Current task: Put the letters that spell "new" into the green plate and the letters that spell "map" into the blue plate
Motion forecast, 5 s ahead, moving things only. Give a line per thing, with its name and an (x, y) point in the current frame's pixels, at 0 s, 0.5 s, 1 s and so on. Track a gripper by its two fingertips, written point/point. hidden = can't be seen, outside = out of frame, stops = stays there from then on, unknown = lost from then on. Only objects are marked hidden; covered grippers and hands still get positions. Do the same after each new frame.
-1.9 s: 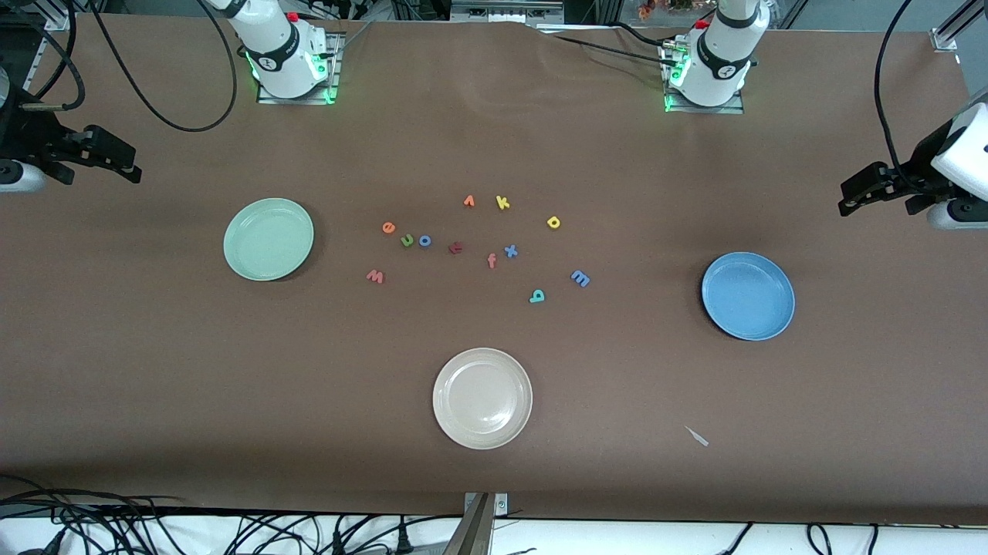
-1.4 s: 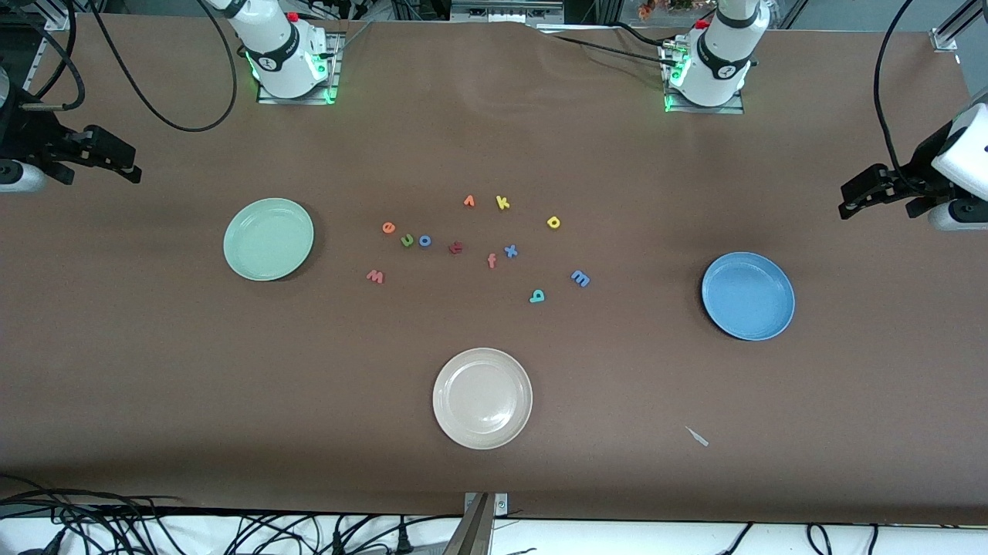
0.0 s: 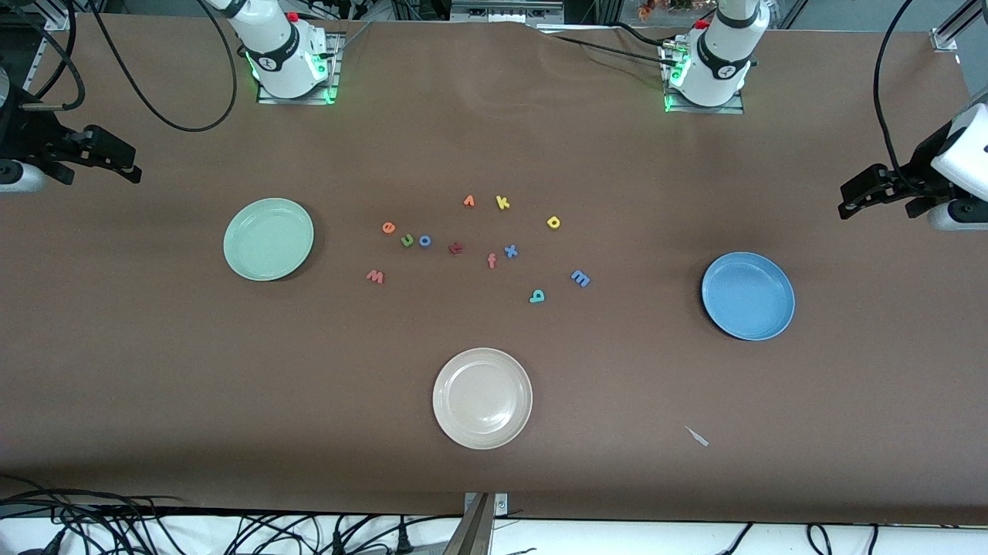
robot's left gripper: (843, 213)/(905, 212) (843, 213)/(905, 212) (843, 213)/(905, 212) (837, 215)/(898, 214) (806, 241)/(862, 238) (658, 277)/(704, 262) (586, 300)/(620, 276) (569, 297)/(598, 272) (570, 297)/(594, 270) (567, 292)/(585, 270) (571, 286)/(579, 275)
robot's right gripper: (75, 179)/(137, 178) (75, 179)/(137, 178) (75, 179)/(136, 178) (75, 178)/(137, 177) (110, 186)/(168, 189) (210, 232)/(260, 239) (301, 268)/(344, 278) (357, 271)/(394, 282) (356, 271)/(387, 279) (359, 274)/(384, 280) (366, 280)/(382, 284)

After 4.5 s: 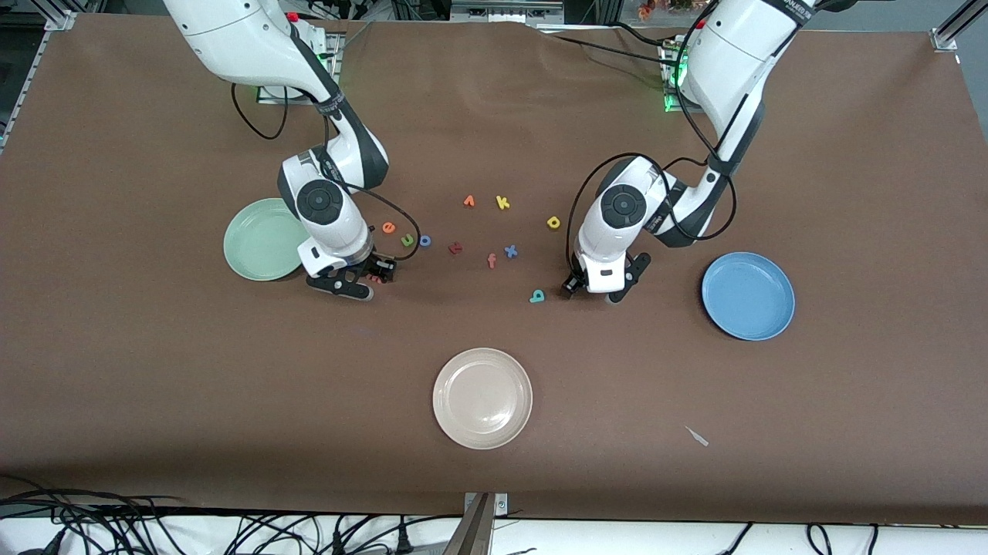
red letter w: (375, 276) hidden hidden hidden hidden hidden hidden hidden (272, 244) stops
robot's left gripper: (567, 292)/(586, 270) (571, 286)/(580, 275) (573, 285)/(580, 277) (614, 285)/(624, 279) (691, 281)/(703, 281) (754, 282)/(765, 286) (713, 276)/(750, 285) (628, 255)/(669, 257) (571, 229)/(609, 226) (549, 226)/(585, 219) (543, 230)/(577, 222)
robot's right gripper: (359, 274)/(384, 280) (365, 280)/(382, 284) (364, 281)/(380, 284) (316, 278)/(333, 281) (262, 253)/(279, 257) (246, 240)/(282, 249) (304, 231)/(335, 250) (369, 223)/(384, 253) (398, 221)/(402, 251) (411, 224)/(413, 251) (410, 226)/(412, 251)

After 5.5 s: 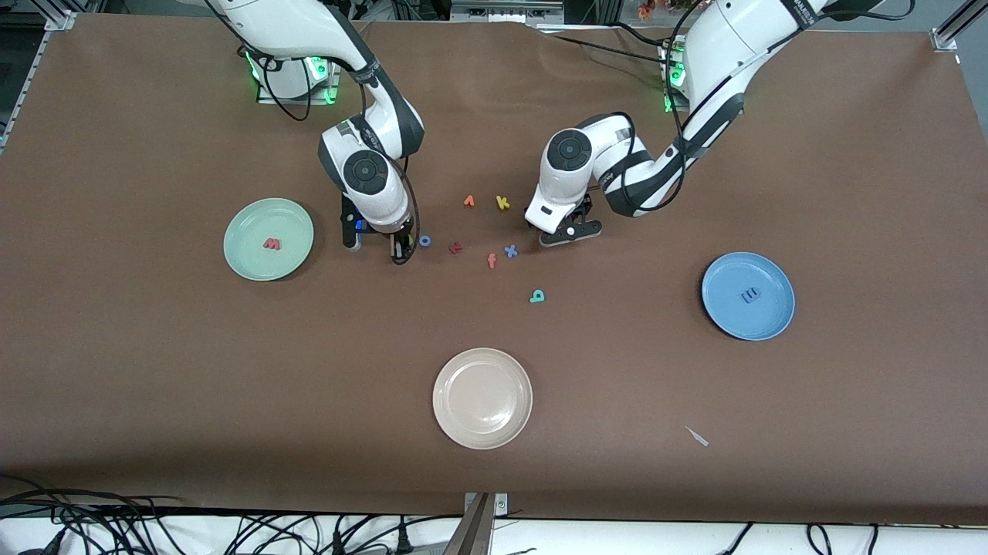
robot's left gripper: (541, 226)/(569, 219) (543, 224)/(564, 219) (546, 223)/(557, 219) (556, 227)/(568, 223) (608, 244)/(621, 243) (677, 263)/(691, 264) (736, 275)/(749, 278) (733, 280)/(761, 290) (670, 278)/(712, 286) (587, 281)/(629, 279) (545, 285)/(584, 276)
robot's right gripper: (406, 235)/(407, 250) (407, 239)/(407, 251) (374, 242)/(377, 255) (295, 237)/(301, 249) (276, 220)/(285, 234) (282, 210)/(306, 241) (344, 213)/(371, 239) (377, 215)/(399, 239) (386, 226)/(394, 234) (354, 230)/(362, 238) (254, 224)/(264, 231)

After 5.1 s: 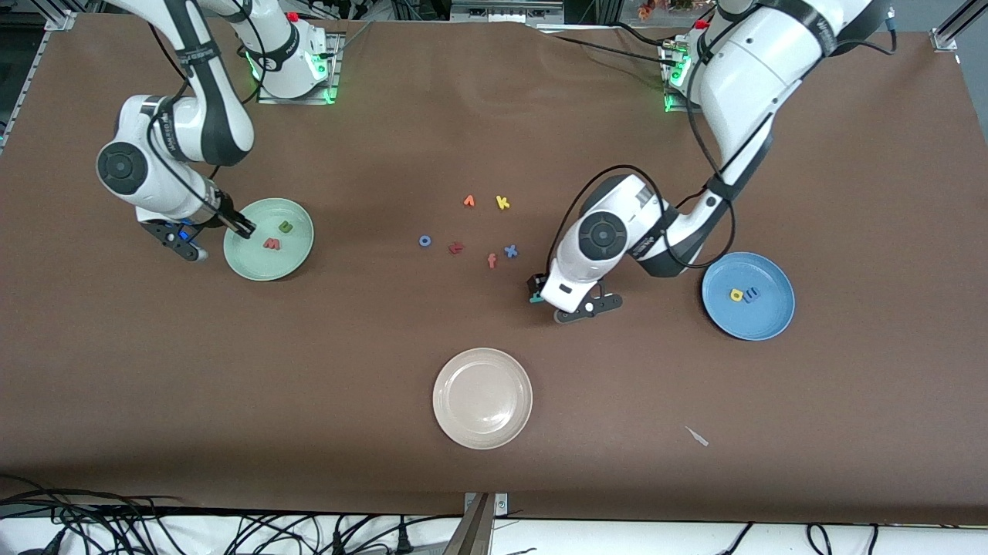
teal letter p: (537, 296) hidden hidden hidden hidden hidden hidden hidden hidden hidden (743, 284)
robot's left gripper: (540, 288)/(579, 277) (527, 295)/(564, 283) (524, 301)/(560, 290) (528, 300)/(555, 291) (528, 298)/(549, 292) (530, 298)/(544, 294) (552, 299)/(567, 296) (638, 290)/(654, 290) (719, 290)/(735, 294) (744, 277)/(773, 288) (768, 272)/(810, 287)
robot's right gripper: (241, 221)/(251, 228) (236, 227)/(247, 235) (220, 224)/(253, 246) (151, 198)/(199, 214) (99, 193)/(154, 200) (64, 199)/(122, 198) (55, 187)/(117, 187) (71, 185)/(133, 188) stops

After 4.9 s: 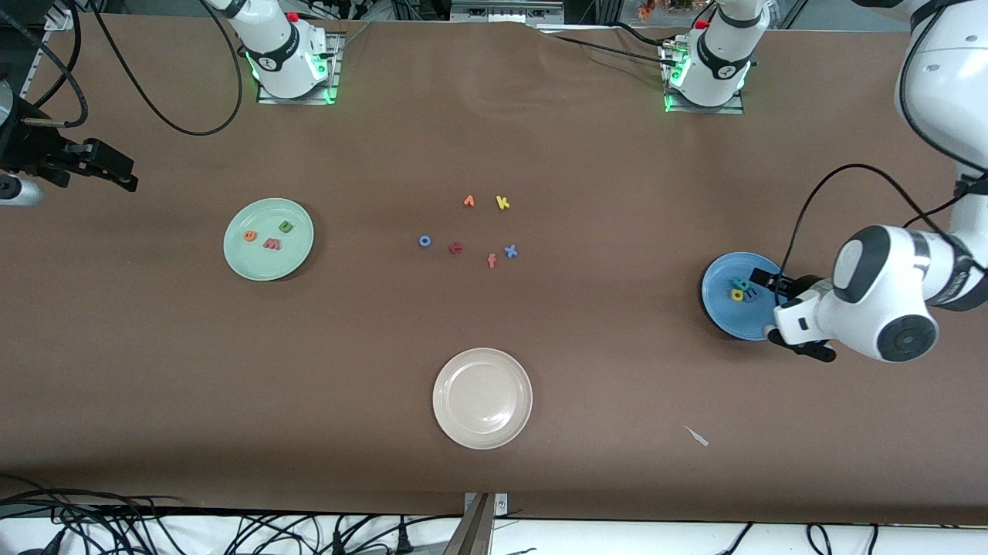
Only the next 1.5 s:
robot's left gripper: (756, 274)/(796, 289) (796, 265)/(841, 278) (828, 257)/(877, 268) (848, 239)/(900, 244)

